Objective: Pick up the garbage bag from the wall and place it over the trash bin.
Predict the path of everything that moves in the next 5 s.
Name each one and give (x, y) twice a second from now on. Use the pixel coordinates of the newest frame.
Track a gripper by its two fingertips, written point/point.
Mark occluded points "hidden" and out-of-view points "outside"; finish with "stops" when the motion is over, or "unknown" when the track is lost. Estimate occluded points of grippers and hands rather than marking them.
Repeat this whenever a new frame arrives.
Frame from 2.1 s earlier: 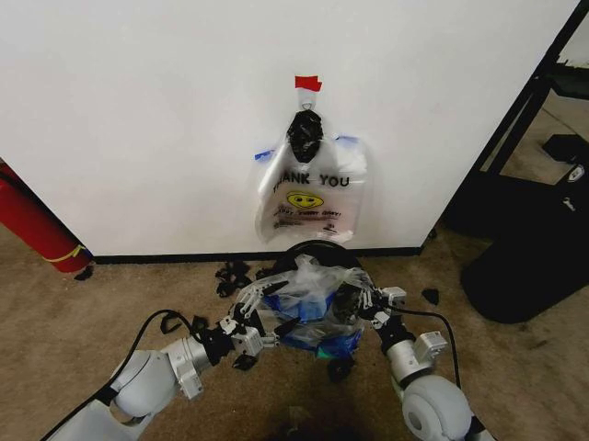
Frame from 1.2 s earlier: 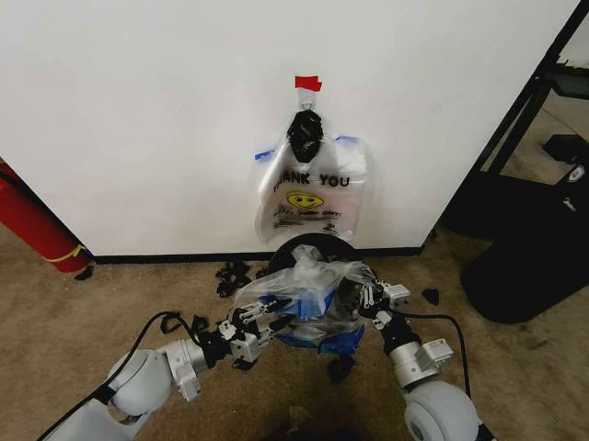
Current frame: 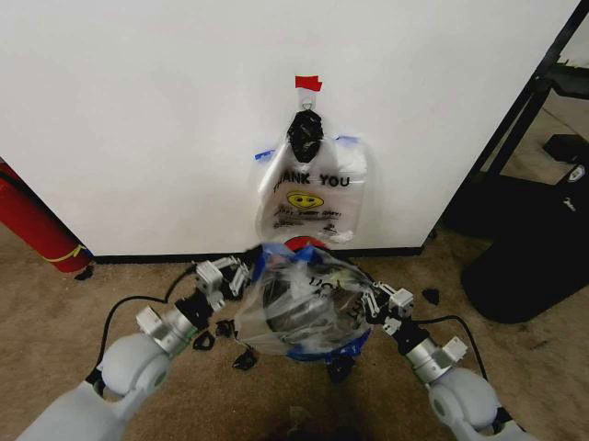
clear plastic bag with blue handles: (304, 303) (306, 311) (309, 303) (313, 292) (318, 283) (321, 283) (317, 281) (320, 279) (329, 277) (330, 282) (319, 285)
red and black trash bin: (311, 292) (302, 311) (309, 301) (314, 286) (320, 273) (323, 273) (319, 271) (321, 269) (331, 266) (334, 266) (323, 271)
robot's left gripper: (261, 244)/(261, 244) (257, 250)/(257, 250) (245, 248)/(250, 251) (231, 256)/(254, 261) (266, 314)/(296, 322) (281, 321)/(311, 331) (293, 317)/(316, 326) (299, 319)/(305, 322) (287, 318)/(287, 318) (278, 334)/(278, 334) (270, 332)/(270, 332)
robot's right gripper: (353, 272)/(352, 272) (351, 285)/(351, 285) (355, 283)/(355, 283) (357, 289)/(357, 289) (367, 286)/(367, 286) (367, 286)/(366, 286) (364, 286)/(364, 286) (366, 285)/(365, 285) (375, 286)/(375, 286) (380, 287)/(380, 287) (364, 288)/(364, 288)

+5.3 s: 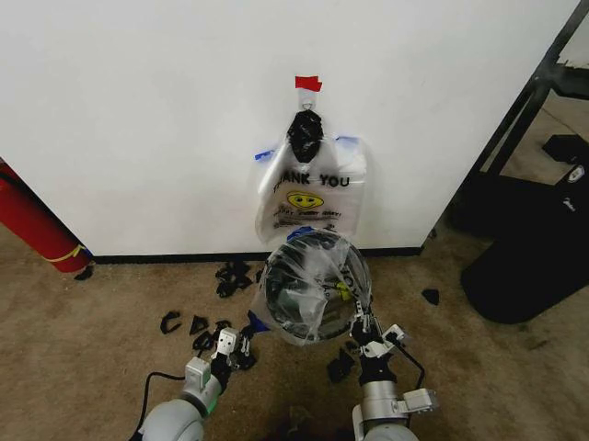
clear plastic bag with blue handles: (313, 287) (323, 284) (326, 277) (316, 278) (300, 276) (280, 272) (266, 277) (256, 294) (239, 310) (237, 319) (237, 316)
red and black trash bin: (317, 275) (327, 266) (325, 264) (314, 266) (299, 265) (281, 263) (270, 271) (257, 289) (242, 301) (238, 309) (239, 303)
robot's left gripper: (249, 328)/(249, 328) (247, 337)/(257, 345) (237, 306)/(267, 320) (281, 299)/(298, 305) (281, 297)/(281, 297) (286, 284)/(286, 284) (273, 276)/(273, 276) (256, 269)/(256, 269) (248, 270)/(248, 270) (251, 272)/(251, 273) (264, 292)/(264, 292)
robot's right gripper: (363, 291)/(363, 290) (367, 287)/(367, 286) (366, 285)/(365, 284) (354, 284)/(353, 284) (350, 280)/(350, 280) (322, 269)/(322, 269) (310, 269)/(309, 269) (296, 285)/(296, 285) (285, 297)/(285, 297) (284, 301)/(283, 301) (293, 282)/(292, 282)

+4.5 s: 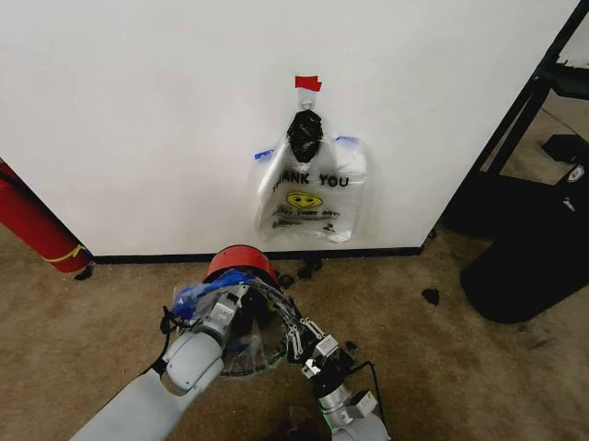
clear plastic bag with blue handles: (237, 319) (237, 316) (238, 312) (238, 309) (238, 307) (237, 308) (237, 312) (236, 318) (238, 323) (252, 318) (276, 319)
red and black trash bin: (238, 309) (239, 303) (240, 298) (240, 294) (240, 294) (239, 296) (238, 300) (236, 305) (238, 307) (251, 305) (275, 309)
robot's left gripper: (251, 272)/(251, 273) (264, 292)/(264, 292) (267, 304)/(267, 304) (251, 285)/(252, 285) (260, 287)/(260, 287) (253, 277)/(254, 277) (263, 281)/(263, 281) (259, 270)/(260, 270) (258, 269)/(258, 269) (288, 296)/(289, 296) (317, 291)/(317, 291)
robot's right gripper: (284, 301)/(283, 301) (293, 282)/(292, 282) (290, 284)/(290, 284) (284, 295)/(283, 296) (285, 296)/(284, 296) (277, 298)/(277, 298) (280, 301)/(279, 302) (279, 301)/(278, 301) (278, 309)/(278, 309) (292, 292)/(292, 292) (328, 292)/(328, 292)

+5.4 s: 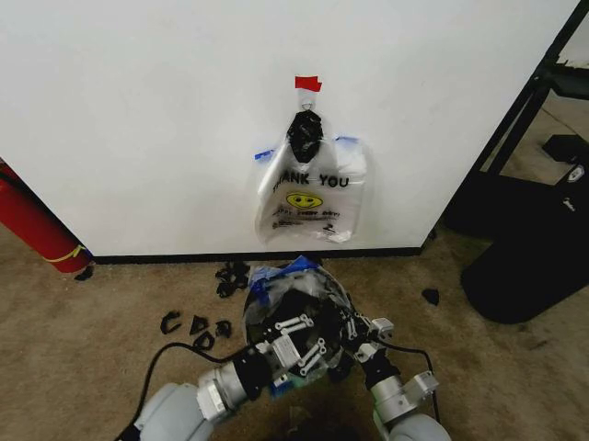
clear plastic bag with blue handles: (297, 320) (306, 326) (306, 326) (305, 326) (291, 333) (298, 322) (306, 312) (312, 304) (311, 302) (311, 300) (315, 299)
red and black trash bin: (295, 312) (304, 319) (305, 319) (304, 322) (289, 331) (297, 320) (304, 308) (310, 300) (312, 301) (314, 300) (317, 299)
robot's left gripper: (336, 306)/(344, 318) (271, 260)/(291, 290) (266, 262)/(279, 278) (259, 262)/(260, 262) (250, 259)/(250, 259) (255, 263)/(257, 265) (217, 249)/(236, 261) (249, 266)/(282, 295) (254, 279)/(284, 306) (238, 277)/(268, 300) (224, 271)/(256, 292)
robot's right gripper: (338, 298)/(338, 298) (345, 297)/(345, 297) (347, 296)/(346, 296) (346, 298)/(345, 298) (332, 303)/(331, 303) (332, 298)/(331, 298) (347, 289)/(346, 289) (358, 291)/(358, 291) (354, 293)/(354, 293) (353, 290)/(352, 290) (359, 290)/(358, 290)

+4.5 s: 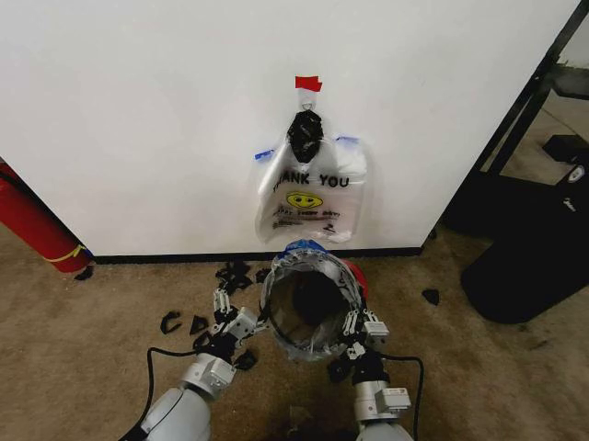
clear plastic bag with blue handles: (311, 300) (315, 299) (314, 299) (314, 297) (313, 297) (311, 299) (311, 297) (316, 288) (315, 287) stops
red and black trash bin: (314, 300) (317, 299) (317, 299) (317, 297) (315, 295) (312, 294) (311, 290) (316, 279) (315, 279) (314, 278) (311, 281)
robot's left gripper: (238, 277)/(268, 300) (224, 271)/(256, 292) (256, 275)/(288, 300) (236, 273)/(267, 294) (223, 271)/(255, 289) (234, 275)/(265, 295) (201, 275)/(235, 289) (246, 307)/(271, 333) (249, 303)/(270, 331) (261, 313)/(274, 329) (261, 319)/(263, 321)

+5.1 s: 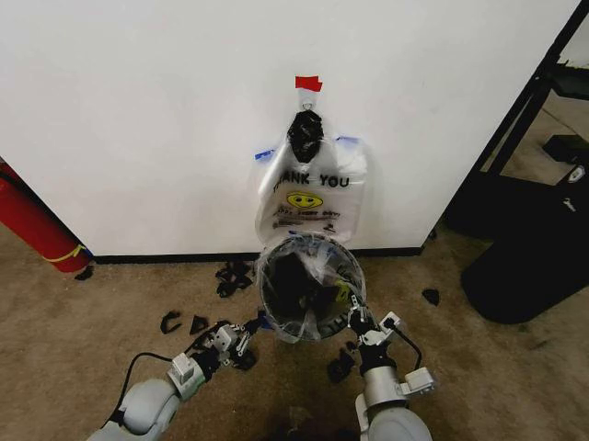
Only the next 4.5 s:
clear plastic bag with blue handles: (310, 288) (306, 288) (305, 289) (305, 290) (300, 288) (297, 288) (293, 289) (288, 290) stops
red and black trash bin: (310, 282) (306, 282) (304, 282) (304, 282) (300, 284) (297, 285) (293, 286) (289, 288) (284, 293) (285, 294)
robot's left gripper: (261, 319)/(261, 319) (256, 318)/(256, 318) (229, 321)/(238, 336) (196, 294)/(222, 313) (202, 231)/(243, 244) (283, 280)/(299, 296) (290, 278)/(290, 278) (293, 278)/(293, 278) (285, 276)/(285, 276) (288, 275)/(288, 275)
robot's right gripper: (353, 287)/(353, 287) (347, 291)/(347, 291) (346, 286)/(345, 286) (345, 288)/(345, 288) (341, 284)/(341, 284) (339, 285)/(339, 285) (333, 281)/(333, 281) (332, 281)/(331, 281) (326, 284)/(325, 284) (328, 285)/(328, 285)

